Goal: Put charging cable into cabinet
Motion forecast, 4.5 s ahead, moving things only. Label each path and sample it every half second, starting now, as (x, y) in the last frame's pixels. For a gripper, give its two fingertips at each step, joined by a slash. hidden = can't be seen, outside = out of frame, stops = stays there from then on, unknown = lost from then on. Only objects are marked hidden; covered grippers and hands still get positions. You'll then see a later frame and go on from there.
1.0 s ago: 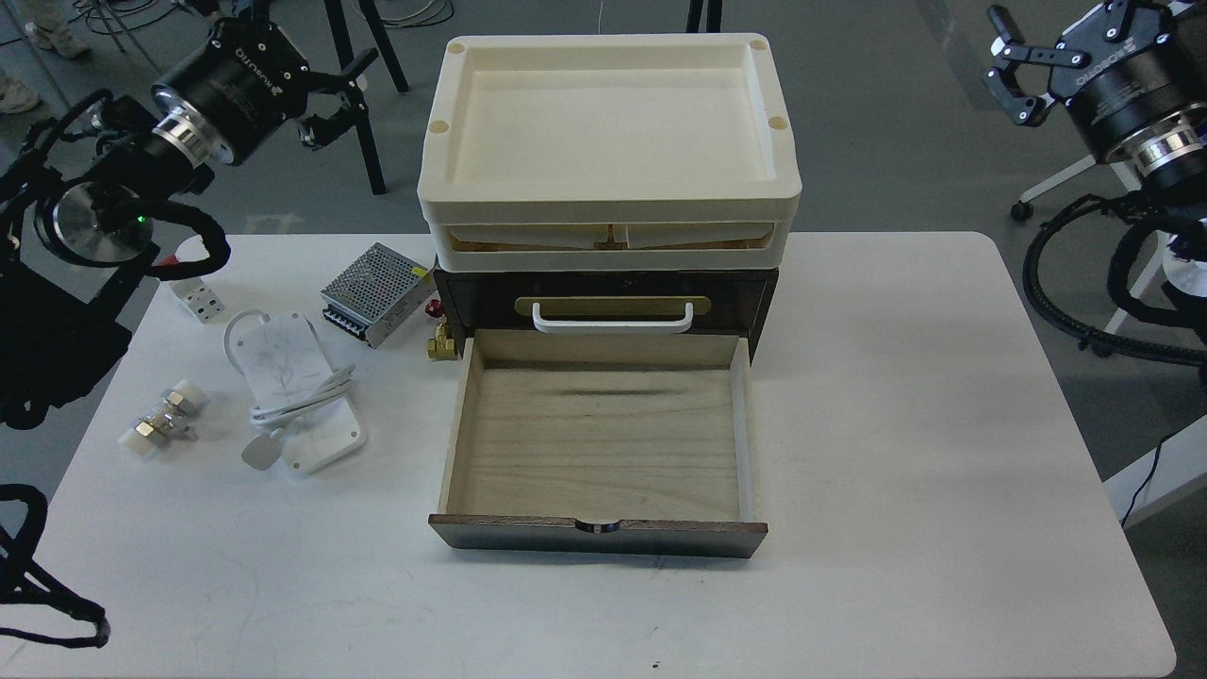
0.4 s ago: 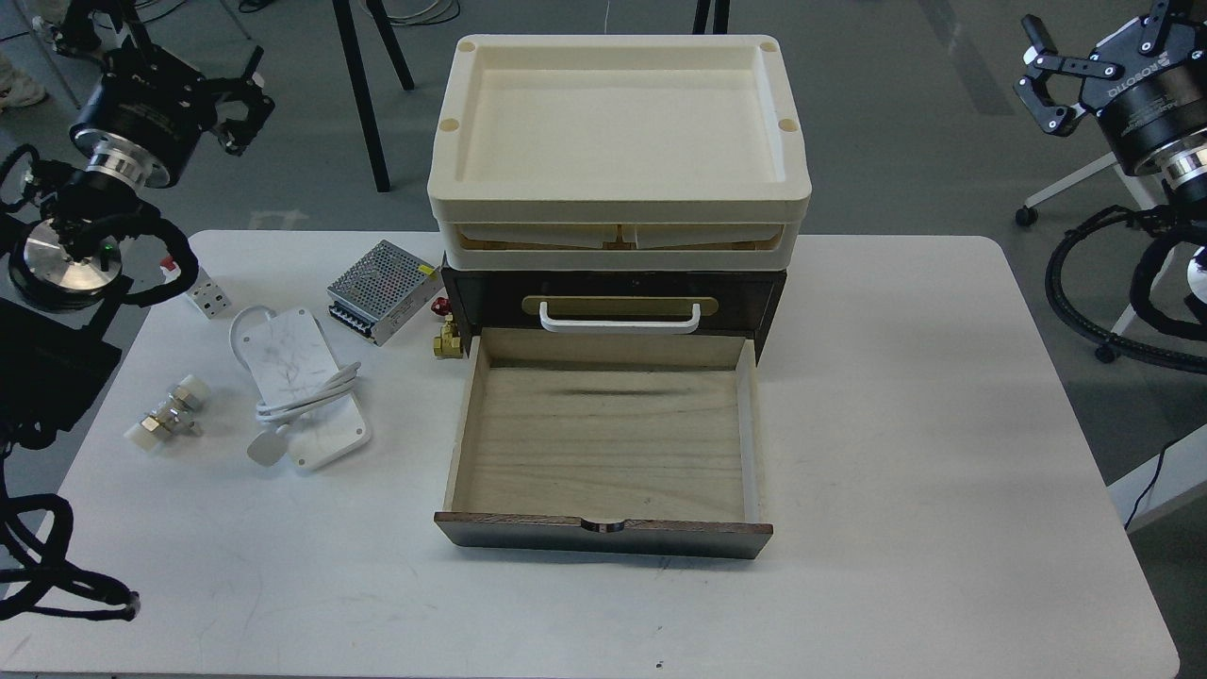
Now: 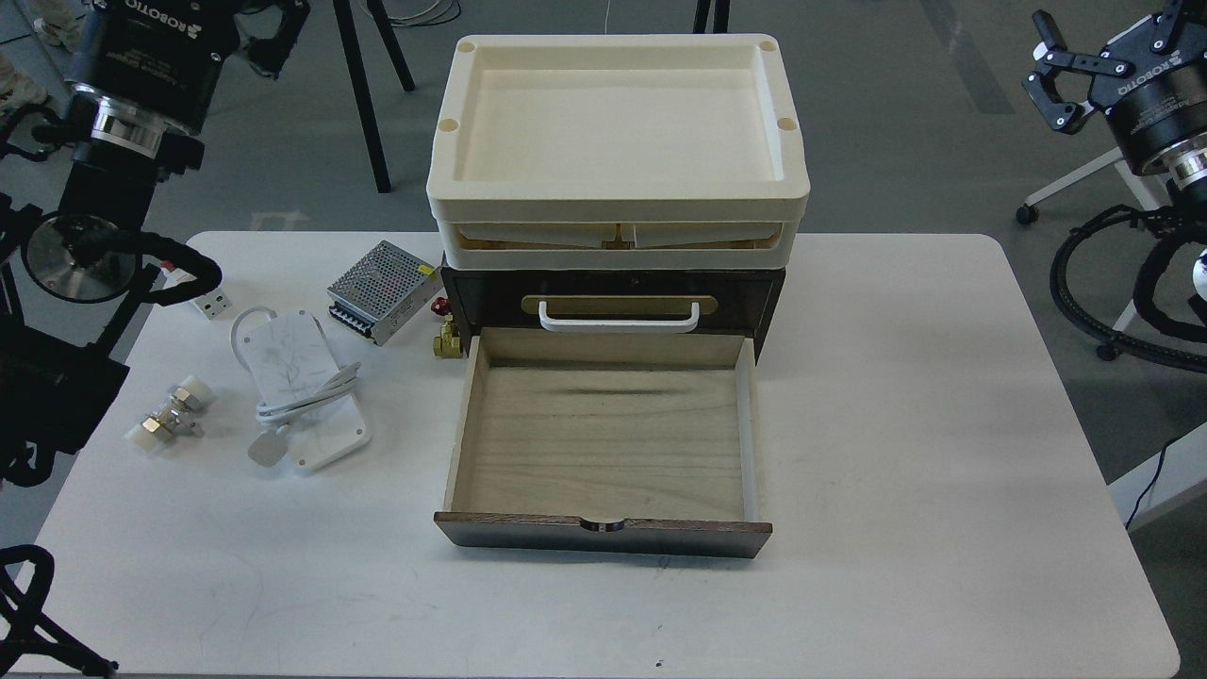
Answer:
white power strip with coiled charging cable: (300, 389) (300, 389) (300, 389) (303, 391) (308, 396) (335, 398) (472, 382) (556, 409) (580, 422) (607, 439)
robot's left gripper: outside (384, 136)/(372, 184) (364, 376)/(313, 342) (358, 400)/(308, 369) (338, 406)/(317, 392) (326, 383)/(326, 383) (406, 358)/(406, 358) (554, 378)/(554, 378) (579, 402)/(569, 398) (588, 354)/(549, 344)
robot's right gripper: outside/(1052, 13) outside/(1104, 71) outside/(1146, 91) outside/(1149, 98) outside/(1149, 106) outside/(1156, 110) outside/(1176, 127) outside/(1190, 129) outside/(1190, 130) outside/(1180, 132)

